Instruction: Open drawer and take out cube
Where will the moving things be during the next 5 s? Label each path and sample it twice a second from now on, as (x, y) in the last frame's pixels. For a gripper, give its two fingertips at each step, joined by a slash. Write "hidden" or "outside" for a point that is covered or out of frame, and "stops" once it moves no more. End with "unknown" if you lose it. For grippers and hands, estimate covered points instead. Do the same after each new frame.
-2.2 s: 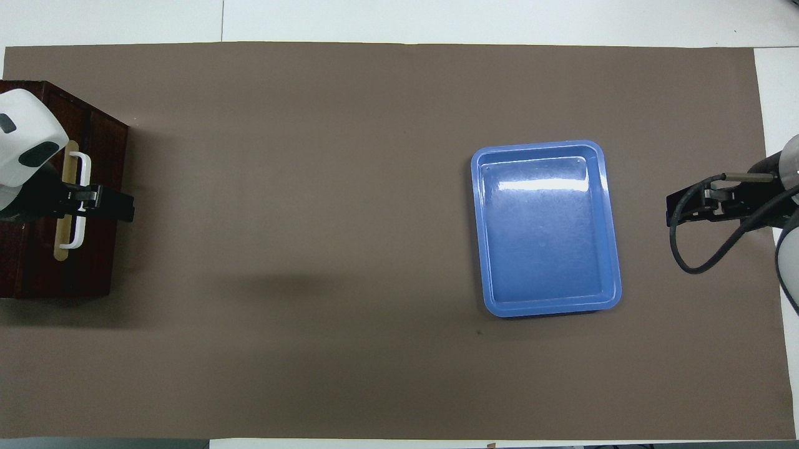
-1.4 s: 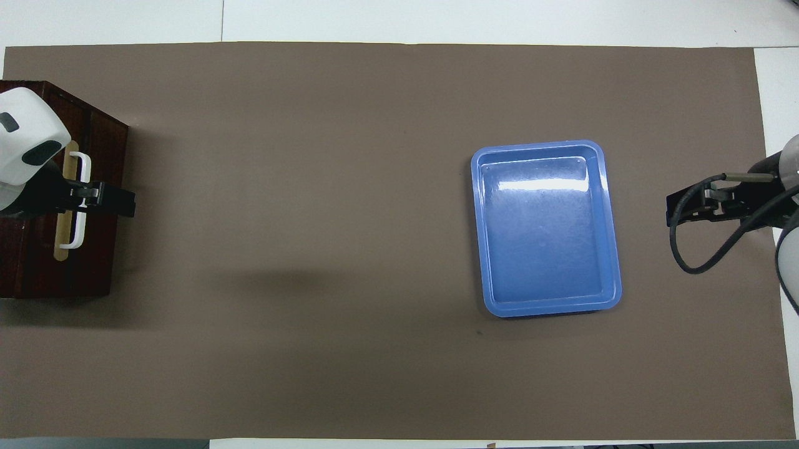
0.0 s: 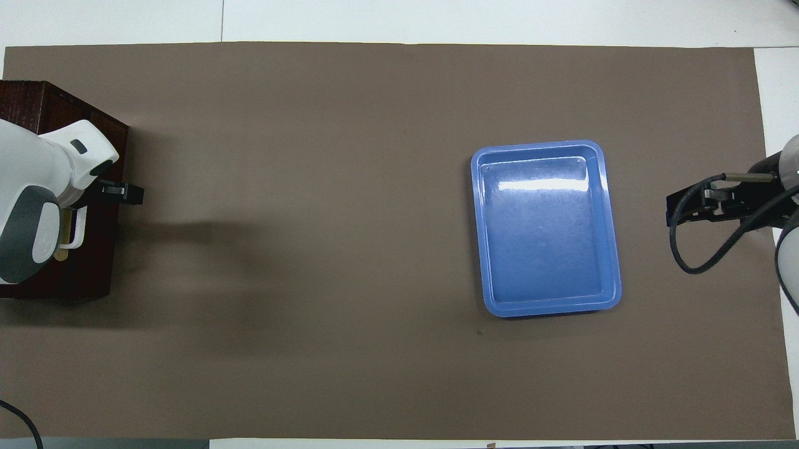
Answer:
wooden drawer with white handle: (25, 195) (27, 194) (58, 193) (89, 193) stops
robot's left gripper: (130, 197)/(74, 192) (137, 202)/(83, 196) (180, 200)/(128, 189) (211, 202)/(161, 189) (209, 203)/(157, 189) (187, 193)/(128, 182) (124, 186)/(59, 196) (99, 178)/(59, 224) (71, 178)/(55, 233) (79, 175)/(76, 228) (89, 181)/(89, 233)

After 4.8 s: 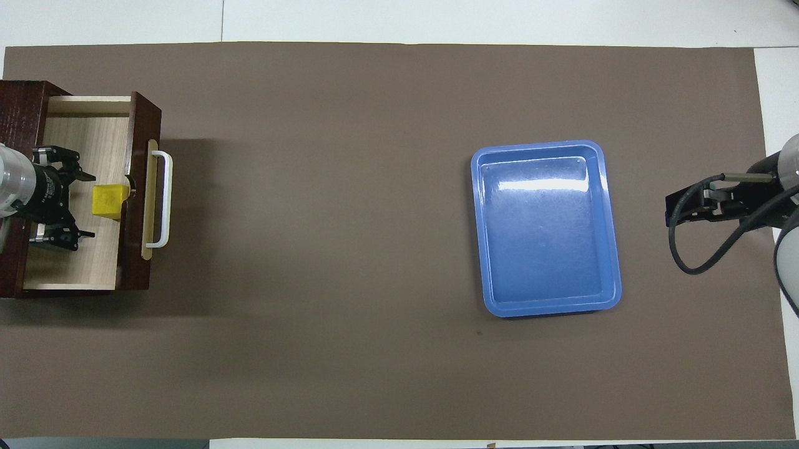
yellow cube: (110, 202) (109, 206) (109, 209) (105, 203) (114, 174) (254, 190) (319, 203) (330, 208) stops
robot's left gripper: (85, 179)/(85, 231) (94, 184)/(94, 235) (100, 194)/(100, 228) (91, 188)/(92, 218) (97, 156)/(95, 190) (240, 174)/(240, 207) (316, 190)/(317, 221) stops
robot's right gripper: (742, 223)/(672, 219) (742, 223)/(672, 219) (742, 221)/(672, 217) (742, 221)/(672, 217) (728, 225)/(662, 216) (664, 253)/(612, 217) (546, 246)/(519, 197) (445, 252)/(434, 203) (385, 247)/(379, 199) (362, 243)/(355, 194) (356, 238)/(350, 187)

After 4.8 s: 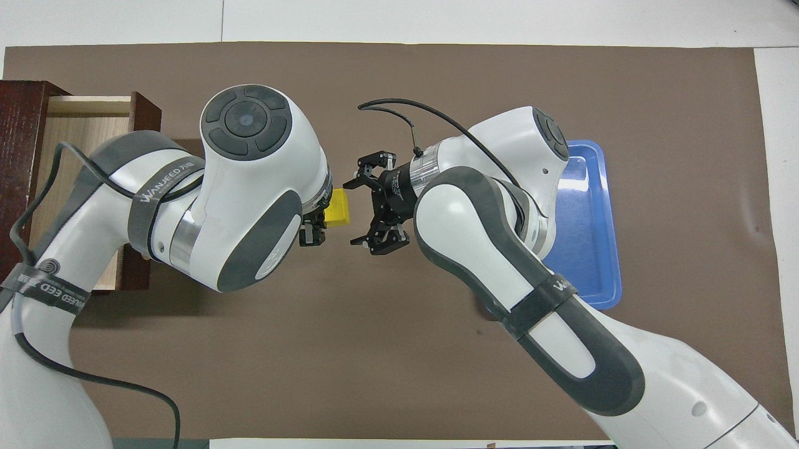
yellow cube: (331, 207) (331, 208) (331, 209) (331, 211) (332, 212) (335, 212) (336, 211) (343, 206) (400, 182) (484, 166) (537, 183)
robot's left gripper: (317, 192)/(318, 223) (317, 193)/(318, 223) (317, 194)/(318, 224) (316, 197)/(318, 227) (317, 197)/(318, 227) (318, 200)/(320, 230) (319, 198)/(320, 228) (314, 175)/(317, 229) (259, 162)/(258, 214) (181, 155)/(175, 204) (144, 156)/(136, 206)
robot's right gripper: (357, 238)/(350, 188) (351, 243)/(343, 193) (349, 245)/(342, 194) (341, 248)/(333, 197) (338, 242)/(333, 197) (337, 230)/(335, 200) (337, 228)/(335, 198) (344, 224)/(342, 195) (392, 197)/(391, 168) (493, 177)/(491, 149) (540, 194)/(536, 167)

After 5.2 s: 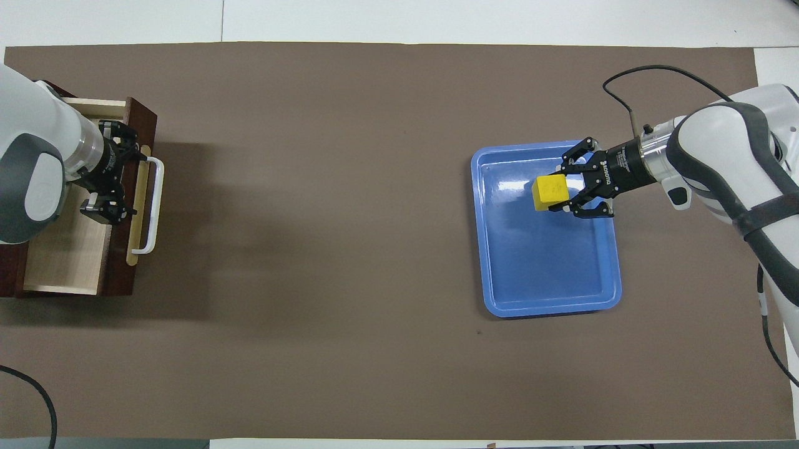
wooden drawer with white handle: (85, 196) (50, 196) (38, 195) (26, 195) stops
yellow cube: (551, 192) (550, 213) (559, 222) (567, 231) (576, 239) (582, 247) (584, 253) stops
robot's left gripper: (139, 159)/(130, 208) (92, 159)/(83, 209) (69, 162)/(61, 212) (61, 163)/(53, 213) (58, 162)/(50, 212) (56, 141)/(36, 196) (99, 150)/(54, 199) (124, 185)/(59, 200) (133, 191)/(67, 198) (136, 203)/(71, 199) (135, 204)/(70, 200)
robot's right gripper: (551, 205)/(546, 179) (552, 226)/(546, 201) (561, 244)/(554, 219) (567, 244)/(561, 219) (580, 252)/(572, 227) (584, 261)/(577, 235) (587, 265)/(581, 240) (592, 272)/(583, 232) (603, 250)/(584, 206) (662, 217)/(615, 187) (725, 207)/(658, 205)

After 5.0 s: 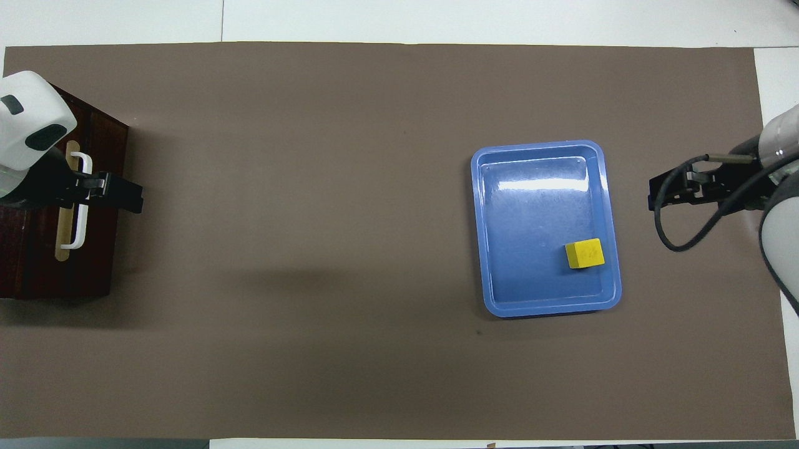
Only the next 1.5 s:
robot's right gripper: (721, 207)/(655, 203) (735, 210)/(667, 215) stops

